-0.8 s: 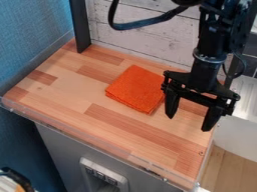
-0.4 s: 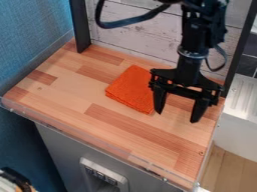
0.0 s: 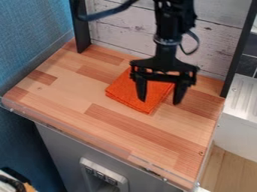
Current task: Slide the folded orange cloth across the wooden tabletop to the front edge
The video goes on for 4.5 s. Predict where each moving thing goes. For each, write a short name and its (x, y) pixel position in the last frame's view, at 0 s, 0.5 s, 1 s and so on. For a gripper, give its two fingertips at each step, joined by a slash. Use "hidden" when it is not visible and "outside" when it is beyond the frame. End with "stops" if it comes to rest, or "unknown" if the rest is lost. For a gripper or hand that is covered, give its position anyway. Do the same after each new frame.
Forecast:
folded orange cloth: (141, 89) (141, 89) (141, 89) (141, 89) (141, 89) (140, 89) (142, 95) (147, 111) (152, 125) (155, 132)
black robot gripper: (143, 101)/(176, 104) (129, 85)/(159, 83) (126, 75)/(152, 73) (132, 74)/(143, 73) (135, 79)/(141, 78) (136, 84)/(140, 84) (137, 94)/(142, 94) (143, 108)/(148, 108) (149, 124)/(154, 125) (152, 132)/(157, 133)

